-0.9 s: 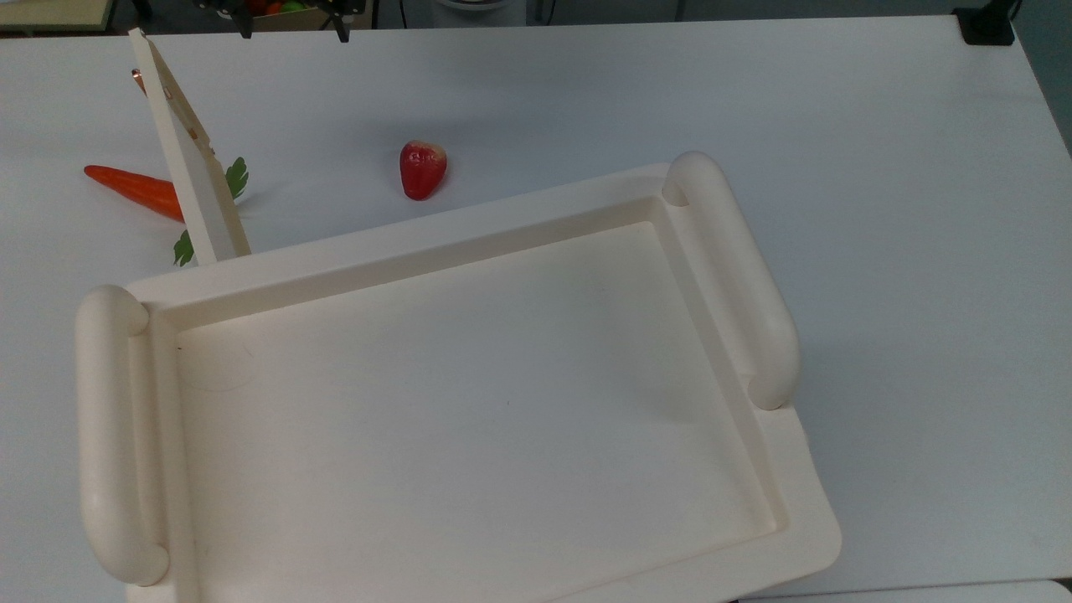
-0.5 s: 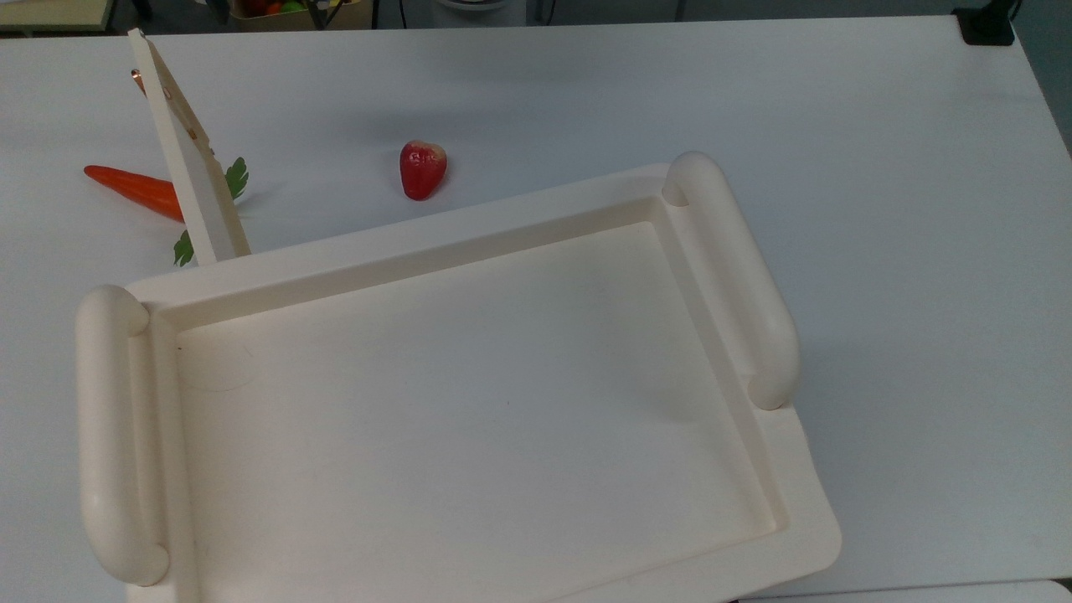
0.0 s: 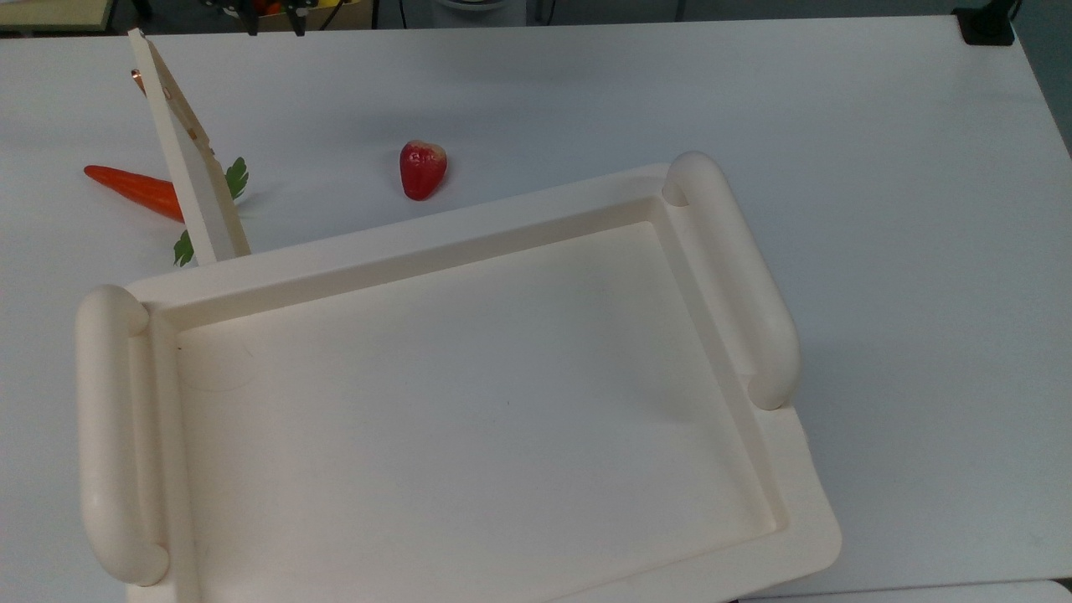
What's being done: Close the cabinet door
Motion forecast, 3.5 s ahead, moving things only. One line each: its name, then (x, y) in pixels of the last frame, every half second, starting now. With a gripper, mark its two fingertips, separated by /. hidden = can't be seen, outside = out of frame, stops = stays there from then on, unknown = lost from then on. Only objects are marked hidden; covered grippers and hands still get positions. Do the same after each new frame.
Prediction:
cream wooden cabinet door: (204, 184) (204, 184) (204, 184) (251, 187) (335, 198) hidden hidden hidden
gripper: (252, 28)/(298, 26) (248, 49)/(249, 49) (125, 78)/(126, 78) (113, 156)/(114, 156) (256, 187)/(257, 187) (434, 203)/(434, 203) (528, 297)/(529, 296) (532, 303)/(533, 302)

